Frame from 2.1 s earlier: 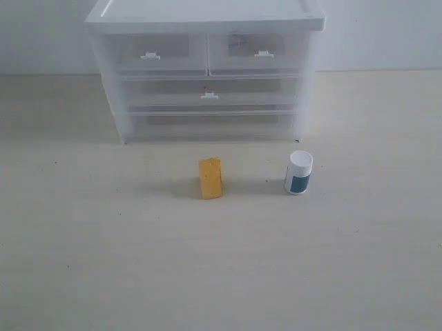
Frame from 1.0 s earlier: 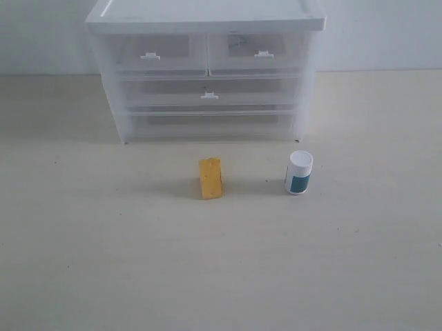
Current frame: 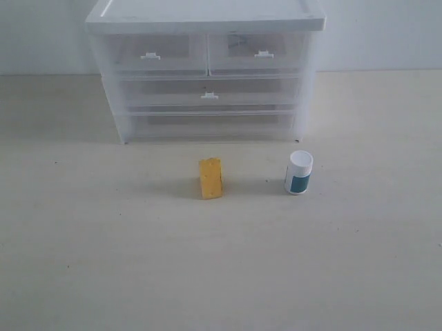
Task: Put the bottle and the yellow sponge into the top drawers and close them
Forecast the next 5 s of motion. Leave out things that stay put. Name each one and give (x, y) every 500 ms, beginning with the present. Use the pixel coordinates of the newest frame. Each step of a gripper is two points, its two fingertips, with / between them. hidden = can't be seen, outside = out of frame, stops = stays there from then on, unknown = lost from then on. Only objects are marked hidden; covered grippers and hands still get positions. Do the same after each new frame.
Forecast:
small clear plastic drawer: (257, 50) (257, 50) (257, 50) (257, 50) (257, 50) (257, 50) (260, 57) (264, 69) (262, 78) (264, 85) (265, 89)
robot's right gripper: outside (265, 82)/(265, 82) (269, 74)/(269, 74) (267, 41)/(263, 64) (269, 39)/(267, 62) (262, 53)/(262, 55) (268, 65)/(268, 66) (282, 87)/(282, 88) (260, 98)/(260, 100) (239, 93)/(241, 125) (305, 158)/(340, 147)

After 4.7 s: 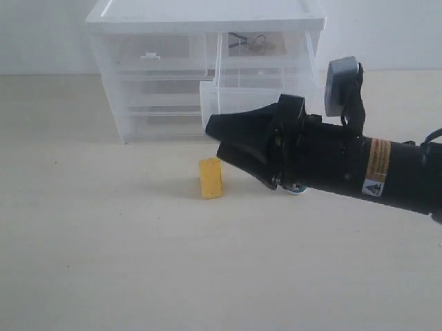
white bottle with teal label: (299, 173) (299, 173) (299, 173) (299, 173) (299, 173) (305, 170) (423, 53) (327, 46) (253, 70) (245, 88) (245, 88)
robot's right gripper: (207, 119)/(218, 146) (315, 186)/(362, 172) (297, 184)/(344, 179) (327, 181)/(361, 196) (291, 181)/(321, 169) (296, 169)/(315, 162) (410, 45)/outside (265, 11)/(288, 24) (249, 17)/(286, 36) outside (263, 114)/(263, 114)

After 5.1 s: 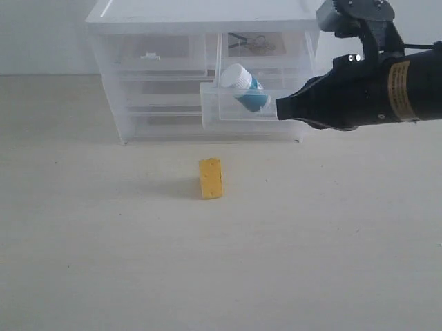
white bottle with teal label: (245, 88) (252, 69) (252, 57) (249, 50) stops
small clear plastic drawer: (265, 90) (268, 77) (267, 68) (264, 61) stops
robot's right gripper: (277, 109)/(277, 109) (293, 100)/(293, 100) (272, 59)/(272, 59) (239, 62)/(239, 62) (243, 12)/(257, 13) (261, 88)/(261, 88) (252, 76)/(252, 76) (230, 31)/(230, 31) (251, 26)/(251, 26) outside (301, 59)/(324, 54)

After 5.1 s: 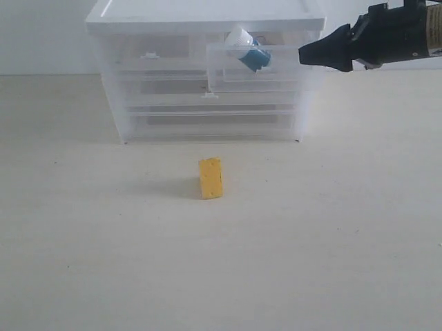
white bottle with teal label: (248, 49) (254, 66) (254, 68) (254, 73) (255, 79) (254, 75) (251, 57) (249, 48) stops
small clear plastic drawer: (260, 60) (267, 74) (267, 76) (267, 77) (267, 77) (265, 71) (260, 58) (257, 50) stops
robot's right gripper: (297, 56)/(317, 49) (327, 57)/(334, 50) (273, 19)/(276, 18) (221, 40)/(221, 40) (225, 46)/(225, 46) (228, 86)/(228, 86) (282, 55)/(282, 55) (279, 32)/(279, 32) outside outside outside

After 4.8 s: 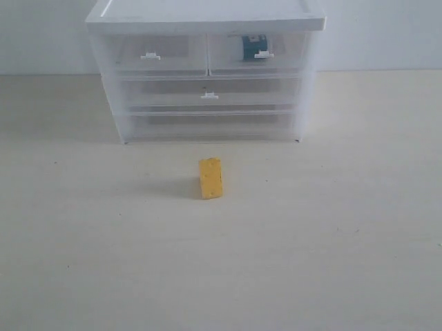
small clear plastic drawer: (155, 52) (155, 52) (155, 52) (155, 52) (155, 52) (155, 52) (155, 52) (155, 52) (153, 60) (148, 74) (145, 92)
robot's left gripper: outside outside outside outside outside (102, 62)/(100, 57) (142, 58)/(141, 31) (157, 62)/(159, 45) (154, 68)/(154, 64) (163, 96)/(163, 92) (188, 146)/(199, 112)

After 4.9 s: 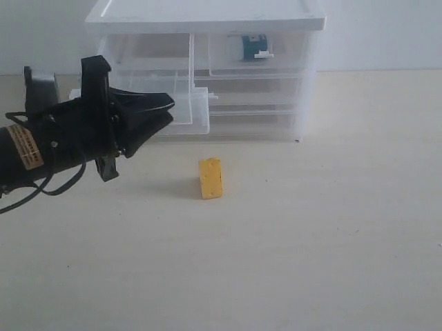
yellow sponge: (211, 179) (211, 179) (211, 179) (211, 179) (210, 179) (211, 178) (220, 180) (231, 183) (118, 44) (82, 36) (118, 78)
robot's left gripper: (171, 114)/(173, 99) (165, 208)/(200, 206) (175, 185)/(214, 187) (192, 167)/(232, 168) (193, 156)/(233, 155) (197, 171)/(229, 170) (210, 180)/(236, 183) (226, 178)/(259, 189) (112, 14)/(158, 23) (68, 25)/(106, 30) (104, 48)/(135, 51)

